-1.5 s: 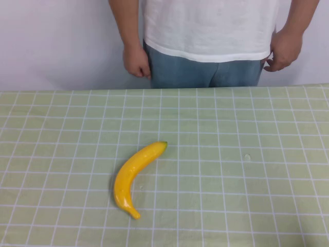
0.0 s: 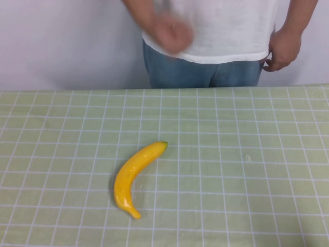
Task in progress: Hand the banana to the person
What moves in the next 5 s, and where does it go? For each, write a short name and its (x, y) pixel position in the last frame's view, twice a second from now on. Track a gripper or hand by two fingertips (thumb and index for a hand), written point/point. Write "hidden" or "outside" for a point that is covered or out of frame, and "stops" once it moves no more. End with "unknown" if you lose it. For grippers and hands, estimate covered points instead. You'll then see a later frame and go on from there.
yellow banana: (132, 173) (132, 173) (132, 173) (132, 173) (132, 173) (123, 162) (108, 142) (101, 108) (139, 67) (174, 90) (171, 93)
hand on the left: (184, 38)/(178, 49) (173, 56)/(168, 64) (161, 74)/(157, 79) (157, 80)/(153, 85) (158, 81)/(155, 86) (159, 80)/(165, 99) (159, 78)/(179, 120) (153, 75)/(187, 136) (140, 72)/(175, 131) (150, 75)/(175, 114) (157, 88)/(171, 95)
hand on the right: (264, 59)/(263, 68) (265, 58)/(264, 67) (266, 58)/(264, 67) (265, 59)/(263, 68) (267, 58)/(265, 67) (270, 57)/(267, 66) stops
robot's left gripper: outside outside outside (11, 109)/(16, 109) (100, 162)/(123, 165) (113, 180)/(134, 184) (115, 182)/(127, 186) (77, 120)/(93, 123) (133, 66)/(147, 75) (152, 95)/(167, 107) (142, 65)/(146, 68)

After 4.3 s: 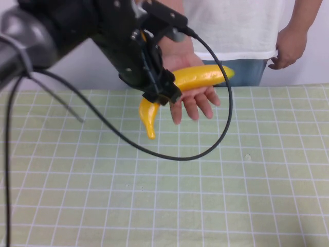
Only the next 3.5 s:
yellow banana: (175, 87) (172, 93) (170, 93) (170, 91) (170, 90) (169, 90) (167, 90) (166, 91)
hand on the left: (147, 68)/(177, 123) (154, 85)/(173, 101) (162, 86)/(170, 91) (164, 83)/(171, 87) (165, 82)/(172, 86) (164, 82)/(172, 85) (162, 82)/(170, 85) (161, 82)/(169, 85)
robot's left gripper: (154, 90)/(165, 99) (148, 87)/(163, 98) (95, 85)/(95, 85) (52, 188)/(52, 188) (32, 201)/(32, 201) (3, 172)/(3, 172) outside outside

